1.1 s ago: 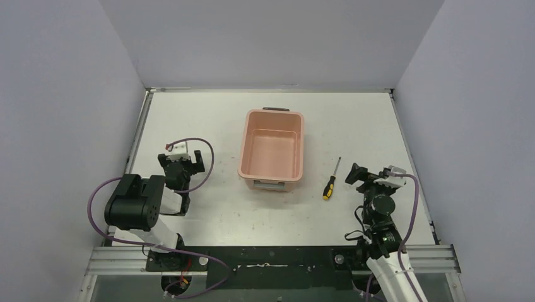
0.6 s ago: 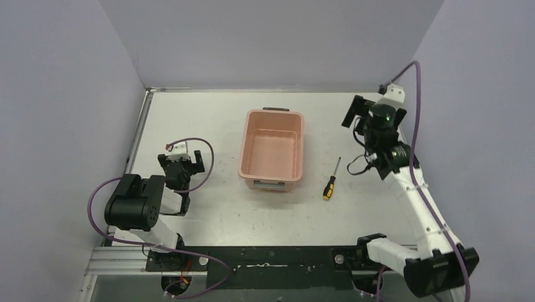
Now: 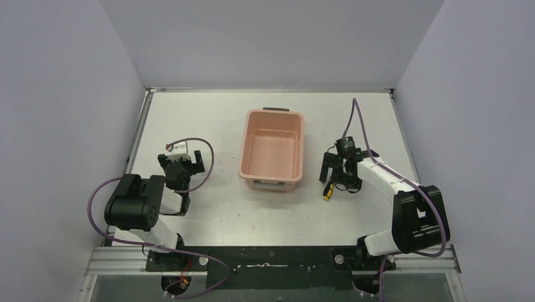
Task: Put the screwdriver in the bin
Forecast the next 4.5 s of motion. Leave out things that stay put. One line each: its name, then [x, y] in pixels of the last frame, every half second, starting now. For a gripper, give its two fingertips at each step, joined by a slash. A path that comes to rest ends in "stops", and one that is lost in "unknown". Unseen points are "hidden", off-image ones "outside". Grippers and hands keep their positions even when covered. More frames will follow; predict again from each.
black and yellow screwdriver: [332, 179] [337, 175] [346, 145] [327, 127] [279, 136] [274, 157] stops
right gripper: [323, 180]/[344, 184] [333, 179]/[339, 180] [341, 149]/[348, 150] [323, 132]/[330, 133] [275, 141]/[283, 141] [269, 160]/[278, 159] [266, 158]/[288, 155] [284, 138]/[307, 137] [338, 150]/[358, 157] [342, 167]/[361, 174]

